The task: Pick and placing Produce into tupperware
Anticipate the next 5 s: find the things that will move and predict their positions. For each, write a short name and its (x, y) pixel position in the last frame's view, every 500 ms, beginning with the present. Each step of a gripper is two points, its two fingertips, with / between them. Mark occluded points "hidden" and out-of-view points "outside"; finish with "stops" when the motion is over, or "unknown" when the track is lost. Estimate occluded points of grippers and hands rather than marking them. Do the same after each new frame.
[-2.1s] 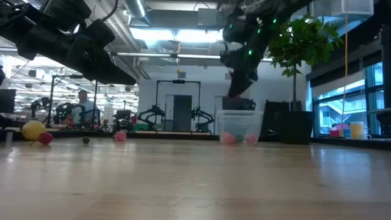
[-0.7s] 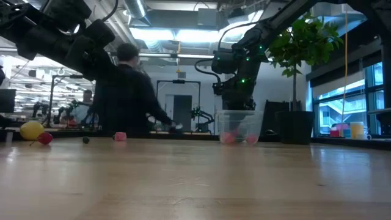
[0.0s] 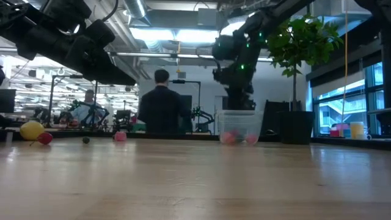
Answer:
robot's left gripper: (135, 84)/(135, 84) (136, 83)/(136, 83) (136, 84)/(136, 84) (137, 84)/(136, 83) (135, 87)/(135, 84) (107, 121)/(107, 120) (85, 135)/(84, 136) (86, 135)/(85, 136) (87, 141)/(85, 143) (85, 145)/(84, 146) (84, 147)/(83, 147)
robot's right gripper: (230, 115)/(233, 115) (217, 59)/(219, 63) (231, 50)/(230, 57) (237, 57)/(236, 64) stops

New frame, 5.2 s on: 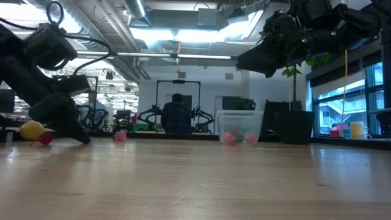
small dark berry: (87, 141) (117, 105) (142, 67) (173, 65) (191, 57) (194, 50) (196, 50) (198, 50) (199, 48) stops
robot's left gripper: (85, 145)/(85, 146) (119, 106)/(119, 106) (145, 69)/(145, 70) (176, 66)/(176, 68) (194, 58)/(194, 60) (197, 49)/(197, 51) (201, 53)/(201, 55) (201, 51)/(201, 54) (202, 47)/(202, 49) stops
robot's right gripper: (237, 60)/(236, 66) (236, 62)/(237, 70) (233, 41)/(233, 54) (208, 47)/(209, 59) (197, 52)/(199, 64) (197, 49)/(199, 62) (197, 46)/(198, 60) (197, 46)/(198, 59) (197, 45)/(198, 59) (198, 43)/(198, 55) (198, 45)/(198, 50)

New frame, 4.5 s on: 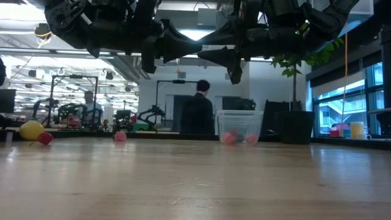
small dark berry: (199, 46) (199, 46) (199, 46) (200, 42) (200, 42) (203, 41) (203, 42) (203, 42) (206, 54) (214, 80) (223, 105)
robot's left gripper: (202, 46)/(202, 48) (202, 46)/(202, 48) (202, 45)/(202, 47) (202, 43)/(202, 45) (203, 41)/(203, 43) (207, 40)/(207, 42) (207, 41)/(207, 43) (207, 40)/(207, 45) (206, 44)/(206, 51) (201, 57)/(202, 62) (200, 63)/(201, 68)
robot's right gripper: (198, 43)/(198, 55) (198, 45)/(198, 50) (198, 44)/(198, 49) (198, 37)/(197, 48) (198, 35)/(197, 45) (197, 35)/(197, 44) (197, 38)/(197, 44) (198, 39)/(197, 44) (198, 44)/(197, 50) (207, 83)/(208, 85) (221, 104)/(223, 106)

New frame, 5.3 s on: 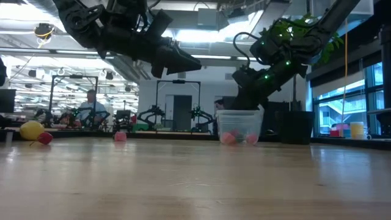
small dark berry: (230, 118) (233, 126) hidden hidden hidden hidden hidden hidden hidden hidden hidden
robot's left gripper: (200, 64)/(201, 68) (199, 68)/(200, 72) (198, 70)/(199, 74) (175, 103)/(176, 108) (166, 112)/(167, 116) (143, 110)/(146, 112) (127, 115)/(134, 115) (125, 119)/(132, 118) (114, 139)/(122, 140) (118, 138)/(126, 139) (119, 138)/(127, 139)
robot's right gripper: (228, 112)/(230, 113) (228, 112)/(231, 114) (220, 99)/(224, 103) (208, 80)/(209, 87) (225, 103)/(224, 109) (224, 107)/(224, 111) (224, 108)/(224, 112) (221, 105)/(222, 109) stops

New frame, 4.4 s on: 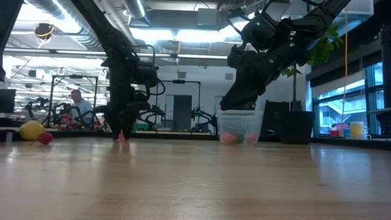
pink fruit cube: (121, 137) (122, 137) (122, 137) (122, 137) (132, 129) (159, 109) (180, 94) (187, 81) (185, 70) (187, 55) (190, 43)
robot's left gripper: (118, 138)/(125, 139) (119, 138)/(126, 139) (119, 138)/(127, 139) (121, 138)/(125, 139) (126, 135)/(129, 135) (160, 111)/(159, 110) (179, 98)/(177, 98) (186, 91)/(184, 92) (186, 73)/(185, 74) (190, 55)/(190, 56) (194, 44)/(194, 46)
robot's right gripper: (221, 105)/(222, 109) (221, 105)/(222, 109) (221, 105)/(222, 109) (221, 105)/(222, 109) (220, 104)/(222, 109) (207, 86)/(210, 93) (206, 84)/(209, 92) (205, 77)/(209, 93) (198, 59)/(201, 78) (195, 45)/(197, 66) (193, 35)/(194, 58)

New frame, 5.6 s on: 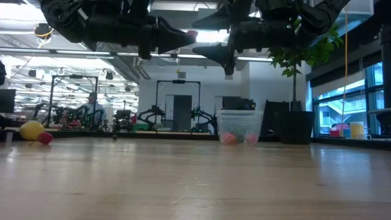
pink fruit cube: (192, 37) (195, 38) (202, 43) (204, 45) (204, 45) (204, 40) (204, 41) (204, 44) (205, 46) stops
robot's left gripper: (194, 39)/(195, 41) (199, 43)/(199, 45) (206, 47)/(207, 50) (206, 46)/(207, 48) (205, 43)/(206, 46) (207, 42)/(208, 44) (206, 43)/(207, 45) (205, 47)/(206, 50) stops
robot's right gripper: (193, 26)/(193, 50) (192, 27)/(192, 44) (193, 35)/(193, 47) (193, 35)/(193, 48) (194, 36)/(193, 54) (194, 43)/(195, 60) (193, 44)/(195, 61) (193, 42)/(195, 59) (193, 40)/(195, 58) (193, 42)/(194, 56) (194, 46)/(194, 53)

